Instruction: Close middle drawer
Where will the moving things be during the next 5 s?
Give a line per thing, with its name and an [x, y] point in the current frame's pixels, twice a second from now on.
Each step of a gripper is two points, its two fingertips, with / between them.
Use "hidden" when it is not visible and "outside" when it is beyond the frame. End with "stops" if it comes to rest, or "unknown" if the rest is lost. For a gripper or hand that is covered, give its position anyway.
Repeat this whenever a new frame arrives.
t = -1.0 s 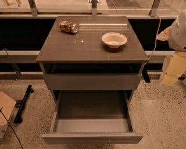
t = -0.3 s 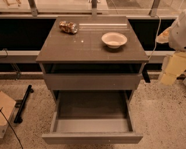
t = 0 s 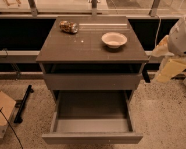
robot gripper with yellow fingers: [153, 54]/[155, 81] [148, 80]/[150, 92] [145, 91]/[146, 97] [143, 97]/[144, 103] [139, 109]/[140, 115] [137, 115]/[138, 121] [134, 120]/[136, 125] [131, 124]/[132, 129] [128, 128]/[129, 133] [127, 129]/[128, 133] [127, 132]/[127, 136]

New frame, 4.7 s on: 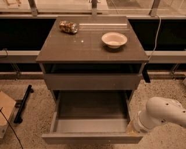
gray wooden drawer: [92, 118] [92, 118] [92, 118] [92, 114] [92, 110] [92, 107] [93, 105] [93, 103] [92, 102] [92, 99] [92, 93]
robot gripper with yellow fingers: [127, 129]/[128, 134] [126, 133]/[127, 138] [126, 138]/[128, 142] [126, 138]/[127, 142] [123, 134]/[125, 138] [120, 129]/[121, 134] [118, 127]/[119, 131] [117, 125]/[117, 128] [114, 119]/[114, 122] [112, 111]/[111, 119] [114, 101]/[110, 122]

